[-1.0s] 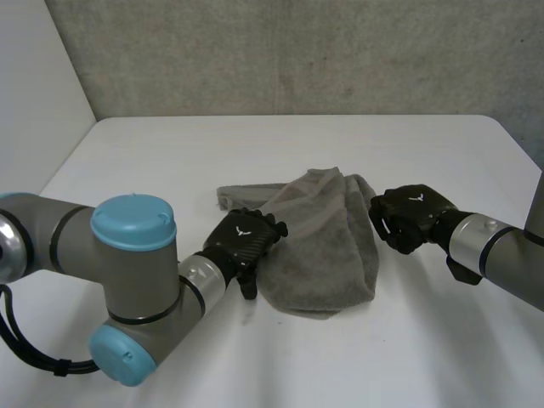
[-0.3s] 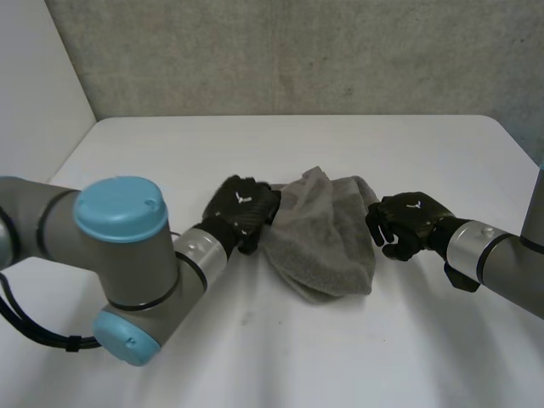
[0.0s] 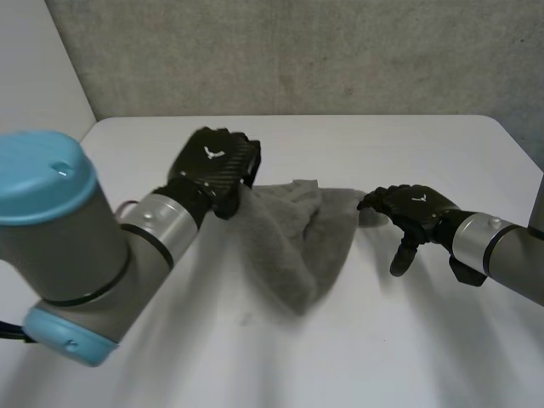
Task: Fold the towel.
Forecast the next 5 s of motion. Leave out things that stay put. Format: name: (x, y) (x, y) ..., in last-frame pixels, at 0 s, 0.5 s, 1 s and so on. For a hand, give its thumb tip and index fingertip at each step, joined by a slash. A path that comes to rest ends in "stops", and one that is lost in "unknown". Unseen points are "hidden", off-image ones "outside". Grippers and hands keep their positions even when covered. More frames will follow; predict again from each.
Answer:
gray towel: (293, 234) (255, 248) (276, 194) (294, 156) (298, 174) (304, 208) (314, 255) (318, 267) (312, 252) (310, 245) (308, 238)
left robot hand: (227, 212)/(249, 184) (186, 198)/(208, 173) (139, 178)/(153, 157) (148, 88)/(160, 70) (169, 155)/(181, 139) (159, 242)/(175, 220) (140, 312)/(166, 278) (143, 297)/(170, 268) (188, 219)/(203, 198) (183, 216)/(204, 174) (178, 212)/(204, 151)
right robot hand: (397, 271)/(361, 207) (335, 266)/(310, 224) (408, 140)/(394, 120) (426, 103)/(413, 85) (405, 167)/(392, 150) (430, 226)/(412, 207) (475, 298)/(441, 275) (480, 310)/(443, 289) (436, 237)/(412, 220) (441, 200)/(415, 163) (445, 162)/(418, 105)

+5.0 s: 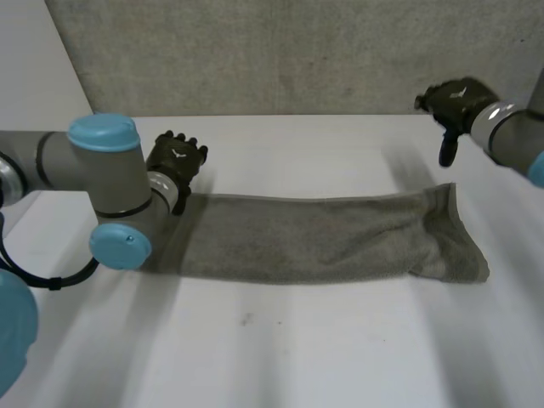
gray towel: (308, 238) (308, 238) (308, 238) (338, 244) (326, 248) (306, 252) (308, 252) (308, 252) (307, 253) (306, 253) (312, 253)
left robot hand: (178, 212)/(204, 151) (167, 235)/(196, 165) (171, 247)/(199, 176) (170, 245)/(197, 172) (171, 232)/(196, 155) (211, 234)/(238, 154) (288, 275)/(317, 194) (282, 280)/(305, 205) (265, 275)/(282, 198) (242, 262)/(252, 178) (271, 252)/(283, 177)
right robot hand: (445, 162)/(418, 105) (463, 238)/(432, 182) (457, 275)/(434, 248) (484, 243)/(463, 218) (339, 192)/(321, 168) (301, 265)/(278, 232) (397, 305)/(360, 243) (392, 300)/(359, 249) (391, 293)/(361, 251) (394, 286)/(366, 249) (401, 284)/(371, 247)

